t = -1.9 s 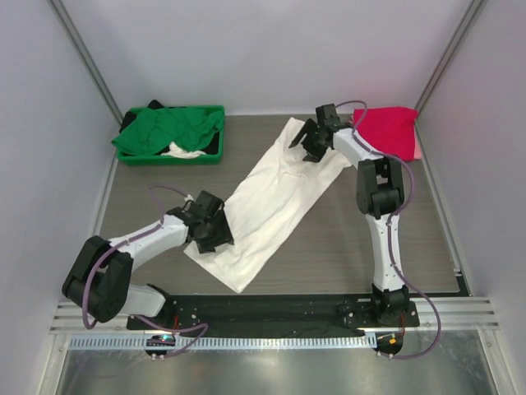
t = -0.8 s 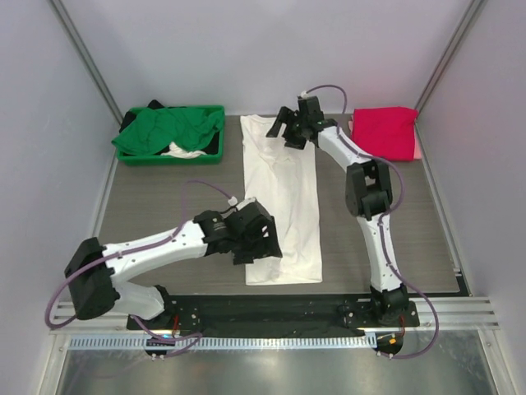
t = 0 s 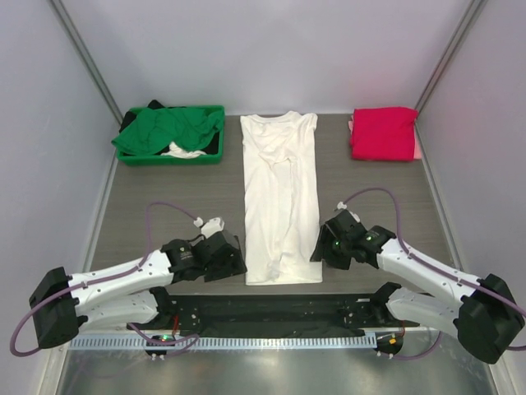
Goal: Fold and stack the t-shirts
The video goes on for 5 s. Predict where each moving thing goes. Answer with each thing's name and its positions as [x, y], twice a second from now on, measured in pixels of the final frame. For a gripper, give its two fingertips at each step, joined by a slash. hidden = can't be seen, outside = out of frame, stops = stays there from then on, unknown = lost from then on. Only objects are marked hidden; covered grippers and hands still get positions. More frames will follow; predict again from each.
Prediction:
white t-shirt with black print: [281, 198] [281, 198] [281, 198] [281, 198] [281, 200] [280, 205] [279, 192] [279, 176] [279, 173] stops
robot's left gripper: [224, 273]/[246, 268] [229, 278]/[247, 272] [235, 280]/[250, 274] [240, 278]/[254, 272] [247, 276]/[248, 276] [249, 282]/[249, 282] [244, 251]/[244, 251] [239, 200]/[239, 200] [240, 180]/[240, 180] [244, 179]/[244, 179] [229, 158]/[246, 149]
robot's right gripper: [312, 259]/[327, 264] [313, 271]/[321, 273] [314, 275]/[322, 278] [316, 277]/[324, 280] [318, 278]/[318, 278] [320, 279]/[320, 279] [319, 245]/[320, 246] [318, 194]/[318, 194] [314, 176]/[314, 176] [313, 180]/[314, 180] [310, 144]/[326, 151]

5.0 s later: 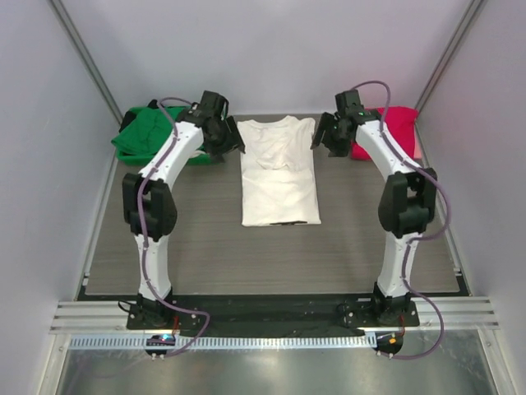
white t-shirt with black print: [279, 172] [279, 172] [279, 172] [279, 172] [279, 172] [278, 174] [280, 194] [284, 221] [286, 226] [285, 224] [283, 218]
robot's left gripper: [228, 162]/[245, 152] [225, 225]/[243, 218] [232, 227]/[248, 219] [235, 228]/[247, 222] [242, 225]/[247, 222] [245, 224]/[245, 224] [248, 238]/[248, 238] [243, 272]/[243, 272] [237, 243]/[237, 243] [235, 214]/[235, 214] [234, 188]/[235, 188]
robot's right gripper: [311, 149]/[328, 156] [316, 219]/[332, 225] [312, 219]/[322, 223] [314, 220]/[318, 221] [314, 220]/[317, 221] [315, 221]/[315, 221] [322, 228]/[323, 228] [340, 253]/[340, 253] [339, 235]/[339, 235] [331, 211]/[331, 211] [319, 184]/[319, 185]

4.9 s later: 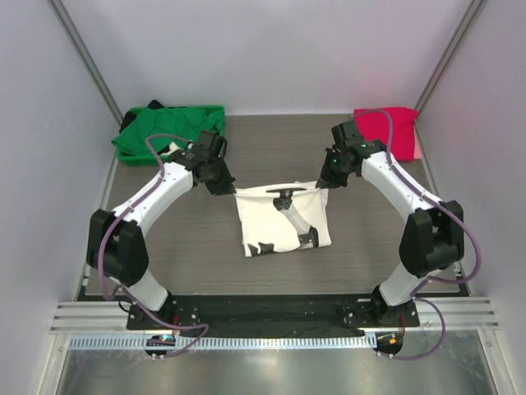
white t-shirt with black print: [283, 219] [284, 212] [284, 211] [284, 211] [275, 215] [294, 199] [345, 153] [370, 126] [377, 121] [380, 123] [384, 129]
robot's left gripper: [234, 191]/[234, 191] [232, 176]/[245, 168] [204, 194]/[227, 185] [178, 228]/[204, 221] stops
robot's right gripper: [320, 186]/[320, 186] [309, 170]/[323, 176] [314, 185]/[338, 192] [305, 185]/[325, 191] [292, 195]/[293, 196] [310, 179]/[312, 179] [364, 131]/[366, 132] [382, 96]/[384, 96] [386, 99]/[388, 99] [395, 99]/[397, 100] [406, 98]/[430, 107]

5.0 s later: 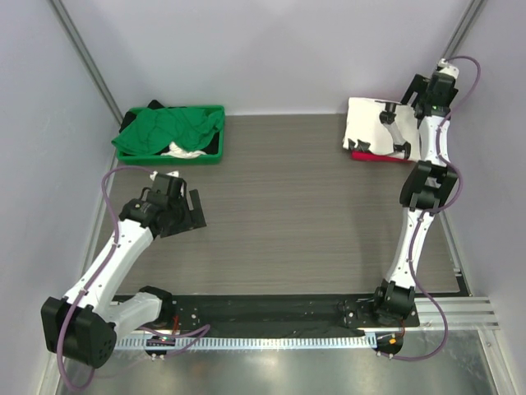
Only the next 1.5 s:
robot's right gripper: [407, 97]/[431, 106] [379, 79]/[402, 93] [270, 202]/[295, 202] [279, 229]/[304, 231]

